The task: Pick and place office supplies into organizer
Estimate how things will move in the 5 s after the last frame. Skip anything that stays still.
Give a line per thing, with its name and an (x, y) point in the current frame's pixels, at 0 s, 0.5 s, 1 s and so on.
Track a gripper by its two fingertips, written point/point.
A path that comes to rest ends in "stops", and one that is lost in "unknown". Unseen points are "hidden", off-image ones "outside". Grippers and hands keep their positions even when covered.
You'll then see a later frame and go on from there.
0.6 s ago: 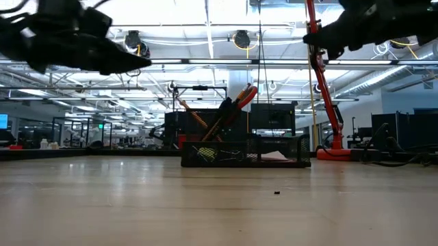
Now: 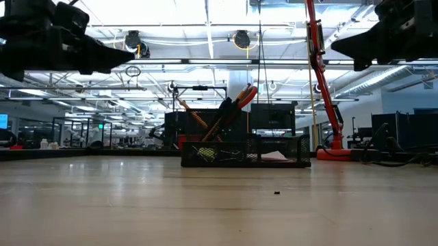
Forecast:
robot's left gripper: (133, 56)/(133, 55) (126, 42)/(126, 42) (111, 38)/(111, 38) (102, 38)/(102, 38) (88, 27)/(88, 27) (90, 33)/(90, 33) stops
robot's right gripper: (331, 47)/(331, 47) (346, 45)/(346, 45) (349, 38)/(349, 38) (349, 33)/(349, 33) (350, 31)/(350, 31) (350, 34)/(350, 34) stops

